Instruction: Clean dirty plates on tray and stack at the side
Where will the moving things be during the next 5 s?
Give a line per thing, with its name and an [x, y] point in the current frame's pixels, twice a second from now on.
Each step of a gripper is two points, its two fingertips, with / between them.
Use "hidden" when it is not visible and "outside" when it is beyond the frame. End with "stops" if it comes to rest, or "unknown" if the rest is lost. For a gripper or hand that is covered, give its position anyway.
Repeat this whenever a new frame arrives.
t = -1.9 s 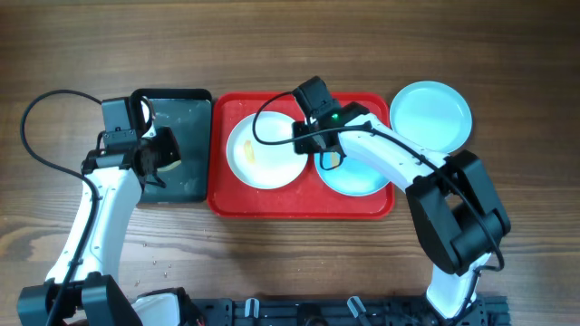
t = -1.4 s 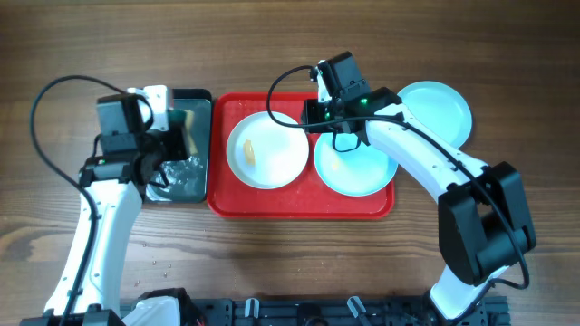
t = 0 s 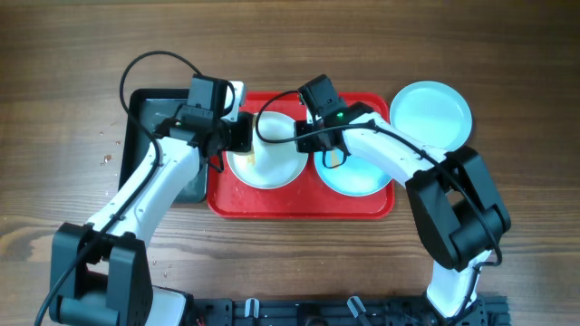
white plate: [266, 150] [263, 152] [261, 153] [259, 153] stops
yellow-green sponge: [244, 143] [241, 148] [240, 152] [239, 155] [239, 157] [246, 156] [243, 153] [239, 154] [252, 154] [276, 157] [236, 158]
robot's left gripper: [246, 131]/[246, 131] [246, 135]/[246, 135] [240, 139]/[240, 139] [236, 139]/[237, 139] [233, 150]/[233, 150] [240, 150]/[240, 150] [264, 150]/[264, 150] [233, 153]/[233, 153] [254, 148]/[254, 148] [280, 154]/[280, 155] [233, 151]/[233, 151]
robot's right gripper: [301, 140]/[309, 139] [300, 143]/[301, 143] [298, 145]/[299, 145] [295, 148]/[298, 148] [295, 146]/[295, 146] stops

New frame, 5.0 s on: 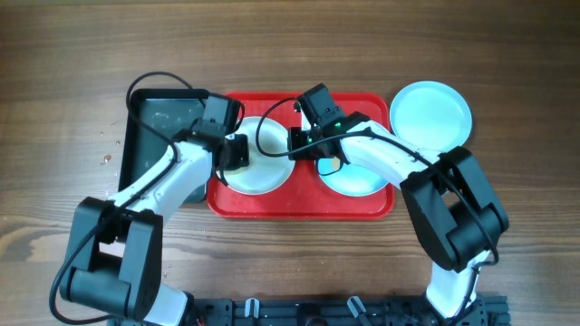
white plate: [256, 155] [256, 156] [255, 155] [255, 155] [254, 146] [248, 98] [204, 97] [173, 77] [173, 70] stops
yellow-green sponge: [236, 158] [257, 158] [200, 136] [178, 153] [161, 166] stops
robot's left gripper: [233, 151]/[233, 151] [267, 155]/[267, 155] [200, 131]/[200, 131] [171, 151]/[171, 151] [148, 159]/[148, 159] [150, 156]/[150, 156] stops
robot's right gripper: [292, 149]/[293, 149] [292, 149]/[293, 149] [292, 148]/[293, 148] [292, 147]/[295, 147] [292, 148]/[295, 148] [297, 89]/[297, 89] [238, 89]/[239, 89] [212, 48]/[213, 48] [186, 53]/[187, 53] stops

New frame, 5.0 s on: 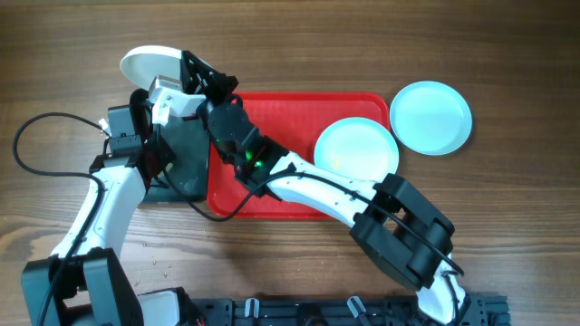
white plate: [169, 71] [186, 82] [205, 87] [273, 55] [358, 55] [413, 90] [428, 111] [430, 116] stops
robot's right gripper: [185, 54]/[185, 53] [198, 56]/[198, 56] [240, 80]/[240, 80] [304, 57]/[305, 57] [393, 69]/[393, 69] [472, 104]/[472, 104] [473, 123]/[474, 124] [468, 132]/[470, 133] [419, 108]/[448, 124] [389, 161]/[403, 164] [398, 164]/[399, 164]

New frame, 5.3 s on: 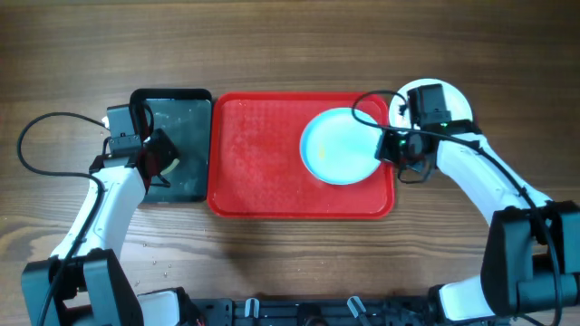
light blue plate: [342, 146] [283, 140] [270, 145] [267, 147] [265, 148] [267, 145] [269, 143] [269, 143] [267, 143] [264, 145] [262, 146]
yellow-green sponge: [168, 161] [168, 161] [168, 161] [168, 161] [168, 161] [168, 158] [171, 146] [170, 140] [171, 135] [176, 128] [181, 121]
robot's left gripper: [159, 151]/[159, 151] [159, 151]/[159, 151] [159, 151]/[159, 151] [159, 151]/[159, 151] [159, 151]/[159, 151] [159, 150]/[159, 150] [169, 132]/[171, 132] [158, 131]/[158, 131] [144, 109]/[144, 109] [174, 117]/[174, 117] [178, 117]/[178, 117]
robot's right gripper: [381, 154]/[381, 154] [316, 142]/[316, 142] [305, 119]/[323, 119] [307, 132]/[314, 131] [304, 141]/[308, 141] [308, 139]/[308, 139] [308, 140]/[308, 140] [307, 138]/[307, 138] [304, 136]/[305, 136] [293, 140]/[299, 140] [300, 138]/[300, 138]

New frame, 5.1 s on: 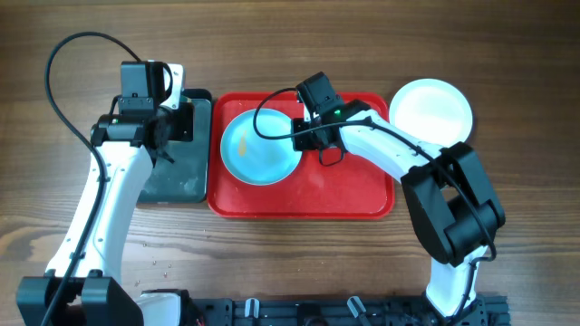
light blue plate: [261, 147] [258, 149] [254, 152] [254, 153] [255, 157] [256, 159] [256, 157] [253, 153] stops
yellow-green sponge: [182, 120] [202, 123] [235, 141] [233, 149] [233, 148] [233, 148] [234, 151] [231, 149] [232, 152] stops
robot's left gripper: [178, 115]/[178, 115] [199, 113]/[199, 113] [238, 132]/[239, 132] [235, 141]/[235, 141] [235, 141]/[235, 141] [235, 141]/[235, 141] [235, 145]/[235, 145] [233, 144]/[233, 144] [234, 141]/[235, 141] [232, 149]/[232, 149] [232, 149]/[233, 149]
robot's right gripper: [300, 139]/[302, 139] [295, 143]/[296, 143] [292, 145]/[293, 145] stops

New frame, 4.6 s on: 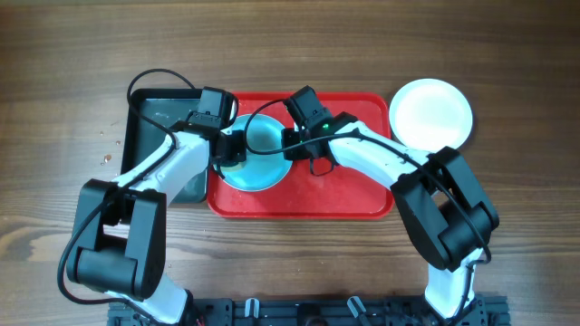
yellow-green sponge: [233, 156] [233, 156] [245, 156] [245, 147] [233, 142] [232, 156] [231, 156] [231, 156] [232, 155] [243, 153] [266, 149]
robot's left gripper: [232, 149]/[232, 149] [232, 149]/[232, 149] [243, 151]/[243, 151] [256, 138]/[256, 138] [236, 140]/[236, 140] [228, 149]/[236, 149] [224, 150]/[236, 150] [227, 149]/[240, 149] [231, 148]/[231, 148] [245, 146]/[246, 146] [262, 141]/[262, 141]

